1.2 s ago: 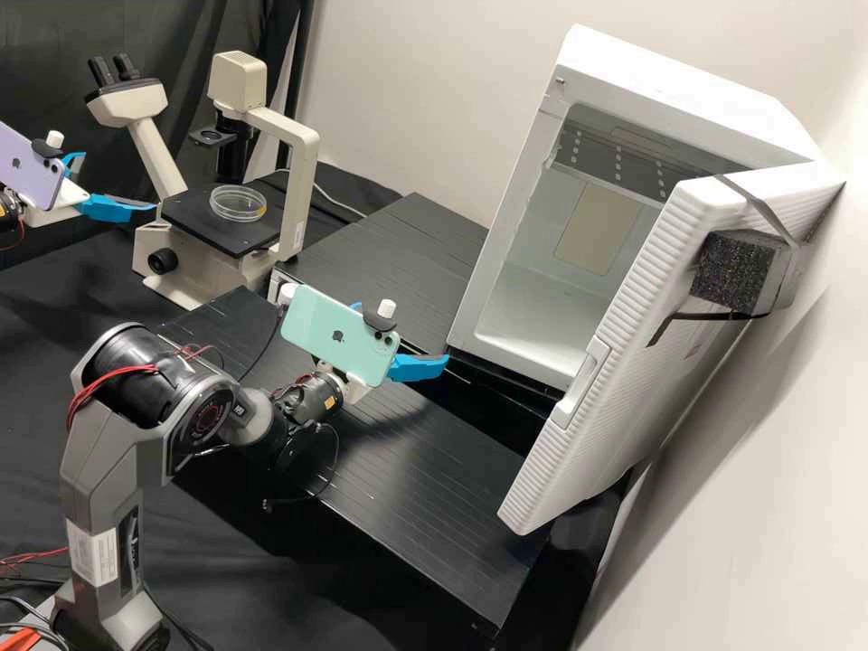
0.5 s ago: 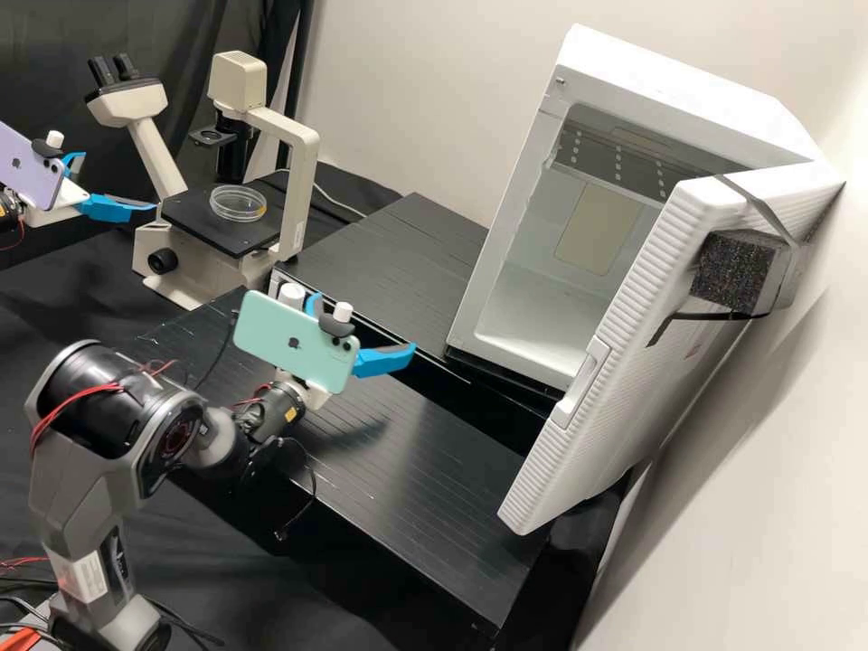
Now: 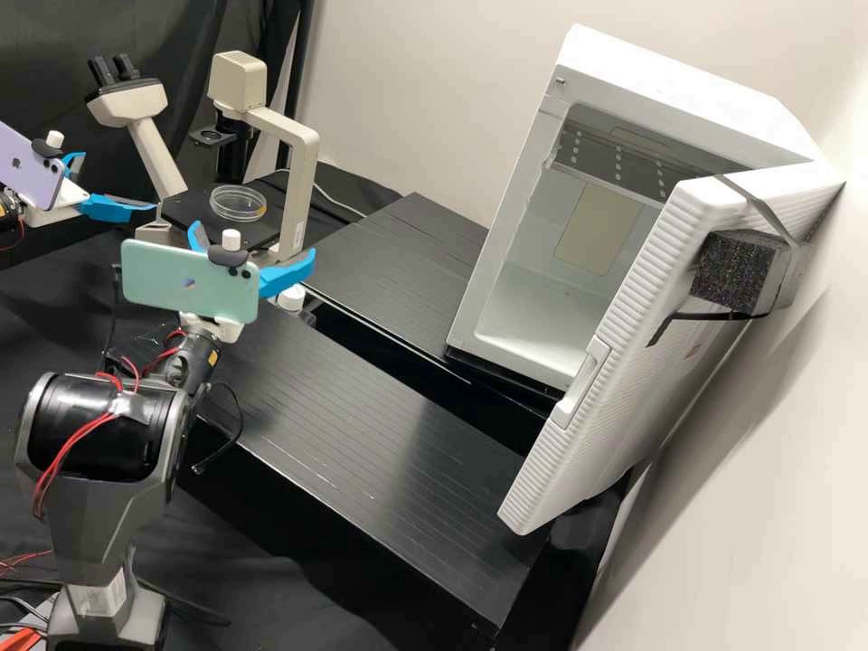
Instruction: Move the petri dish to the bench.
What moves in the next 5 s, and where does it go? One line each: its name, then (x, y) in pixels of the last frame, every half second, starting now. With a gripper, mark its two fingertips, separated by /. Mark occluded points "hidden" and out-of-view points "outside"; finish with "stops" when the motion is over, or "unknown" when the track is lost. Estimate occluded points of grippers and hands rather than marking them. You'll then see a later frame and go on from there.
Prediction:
robot's right gripper: (314, 258)/(189, 228) (268, 202)/(143, 182) (272, 205)/(160, 183) (266, 213)/(159, 189) (268, 215)/(164, 191) (275, 224)/(176, 193) (278, 228)/(182, 197) (266, 222)/(201, 203) stops

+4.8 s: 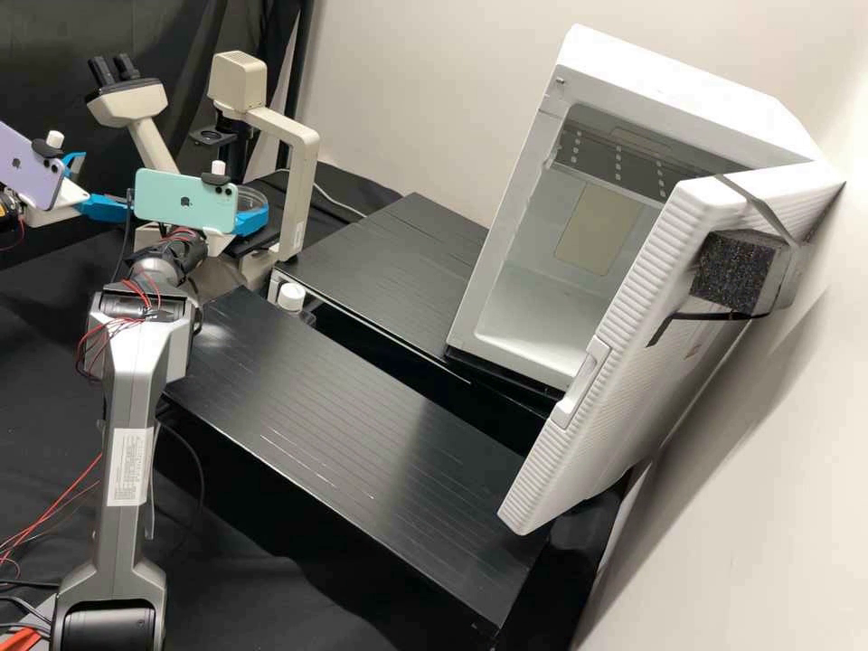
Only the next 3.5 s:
clear petri dish: (239, 205) (239, 207) (237, 212) (271, 277) (305, 342) (343, 388) (351, 396) (351, 396)
robot's right gripper: (268, 225)/(203, 209) (266, 227)/(200, 210) (268, 211)/(196, 194) (289, 242)/(210, 223) (335, 351)/(262, 325) (370, 403)/(303, 366) (386, 428)/(289, 366) (389, 420)/(291, 354)

